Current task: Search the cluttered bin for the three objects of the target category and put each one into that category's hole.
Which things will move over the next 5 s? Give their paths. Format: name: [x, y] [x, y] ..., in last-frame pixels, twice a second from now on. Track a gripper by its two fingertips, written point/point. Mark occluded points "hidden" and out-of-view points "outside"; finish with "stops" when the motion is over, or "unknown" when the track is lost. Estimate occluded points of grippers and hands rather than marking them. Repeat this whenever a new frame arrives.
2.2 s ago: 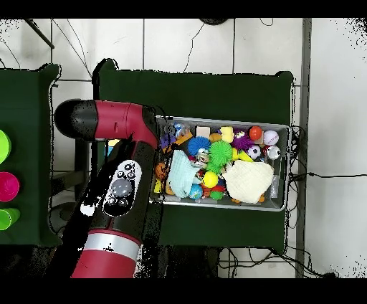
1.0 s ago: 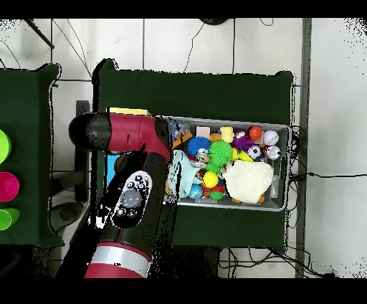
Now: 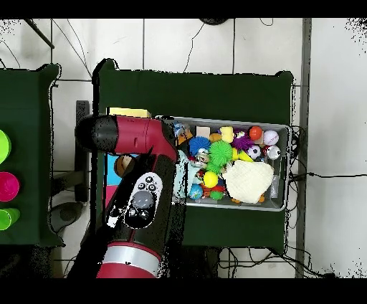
gripper: [144, 132]/[144, 132] [143, 131]/[143, 131] [143, 131]/[143, 131] [141, 130]/[141, 130] [139, 129]/[139, 129] [137, 129]/[137, 129] [125, 133]/[125, 133] [128, 133]/[128, 133] [133, 129]/[133, 129] [138, 121]/[138, 121] [139, 121]/[139, 121]

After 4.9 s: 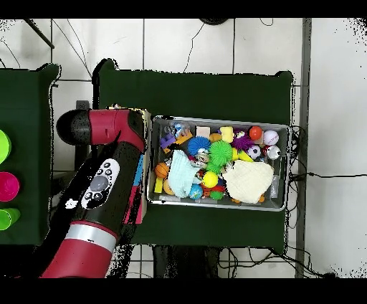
gripper: [139, 121]/[139, 121] [140, 122]/[140, 122] [140, 125]/[140, 125] [141, 124]/[141, 124] [141, 118]/[141, 118] [136, 115]/[136, 115] [123, 120]/[123, 120] [115, 127]/[115, 127] [117, 129]/[117, 129] [117, 126]/[117, 126] [119, 126]/[119, 126]

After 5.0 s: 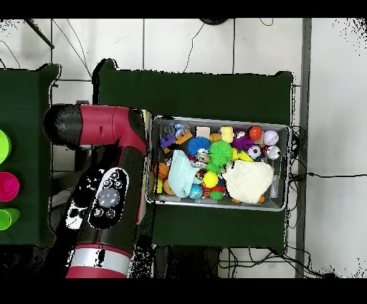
gripper: [119, 126]/[119, 126] [124, 128]/[124, 128] [127, 128]/[127, 128] [132, 128]/[132, 128] [136, 130]/[136, 130] [130, 133]/[130, 133] [128, 133]/[128, 133] [129, 130]/[129, 130] [134, 112]/[134, 112] [164, 94]/[164, 94] [202, 88]/[202, 88]

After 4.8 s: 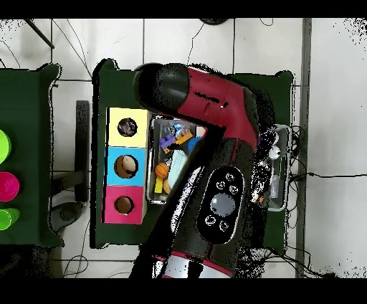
gripper: [186, 89]/[186, 89] [220, 88]/[220, 88] [237, 86]/[237, 86] [250, 83]/[250, 83] [256, 86]/[256, 86] [256, 90]/[256, 90] [256, 95]/[256, 95] [256, 102]/[256, 102] [258, 111]/[258, 111] [254, 115]/[254, 115] [250, 118]/[250, 118]

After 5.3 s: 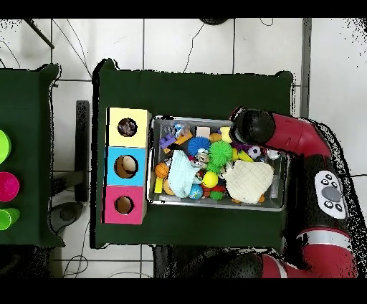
blue spiky ball: [199, 146] [199, 146] [199, 146] [199, 146] [198, 147] [194, 149] [191, 149] [187, 149] stops
gripper: [246, 119]/[246, 119] [240, 120]/[240, 120] [233, 120]/[233, 120] [225, 129]/[225, 129] [211, 144]/[211, 144] [206, 150]/[206, 150] [197, 151]/[197, 151] [184, 157]/[184, 157] [166, 169]/[166, 169] [159, 180]/[159, 180] [165, 185]/[165, 185]

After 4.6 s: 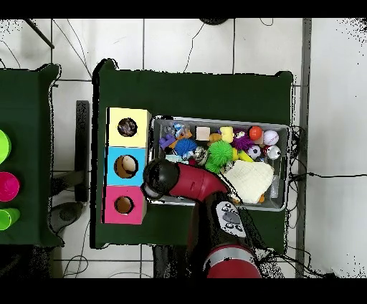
gripper: [160, 182]/[160, 182] [165, 184]/[165, 184] [167, 170]/[167, 170] [177, 152]/[177, 152] [188, 139]/[197, 147] [205, 138]/[213, 146] [213, 141]/[221, 149] [203, 154]/[211, 161] [203, 160]/[211, 167] [208, 163]/[216, 171] [201, 165]/[208, 172]

